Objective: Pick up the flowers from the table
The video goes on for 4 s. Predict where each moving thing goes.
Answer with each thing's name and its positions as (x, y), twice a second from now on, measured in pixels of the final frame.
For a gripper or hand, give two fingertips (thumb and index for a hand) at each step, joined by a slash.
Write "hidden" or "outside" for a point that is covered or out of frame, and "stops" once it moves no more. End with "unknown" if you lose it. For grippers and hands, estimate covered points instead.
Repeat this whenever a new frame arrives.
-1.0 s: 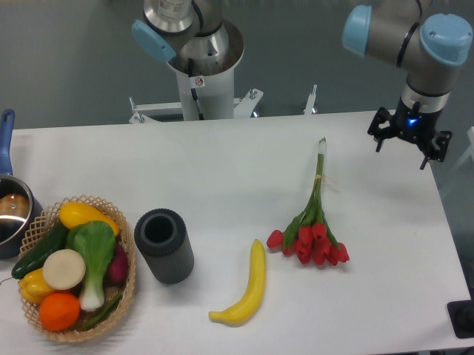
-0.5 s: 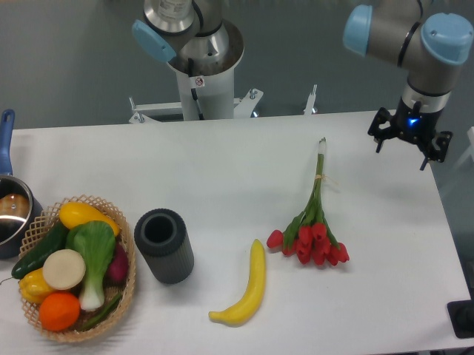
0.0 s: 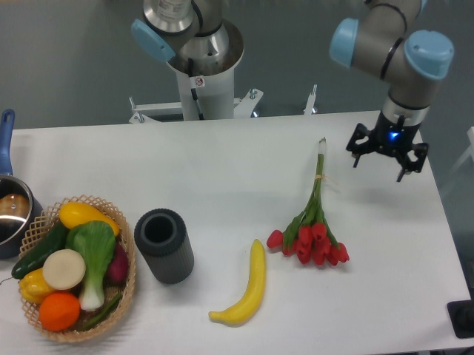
bunch of red tulips: (312, 220) (312, 220) (312, 220) (312, 220) (311, 220) (308, 220) (309, 220) (317, 220) (321, 205)
dark gray cylindrical vase: (164, 246) (164, 246) (170, 252) (176, 258) (179, 262) stops
human hand: outside outside outside (159, 278)/(207, 257) (147, 327)/(197, 294) outside outside outside outside
gripper: (399, 176)/(359, 163) (363, 193)/(325, 180) (336, 200)/(301, 187) (328, 207)/(294, 194) (327, 209)/(296, 196) (321, 209)/(300, 201) (320, 207)/(306, 202) (327, 202)/(313, 197) (331, 196)/(313, 191)

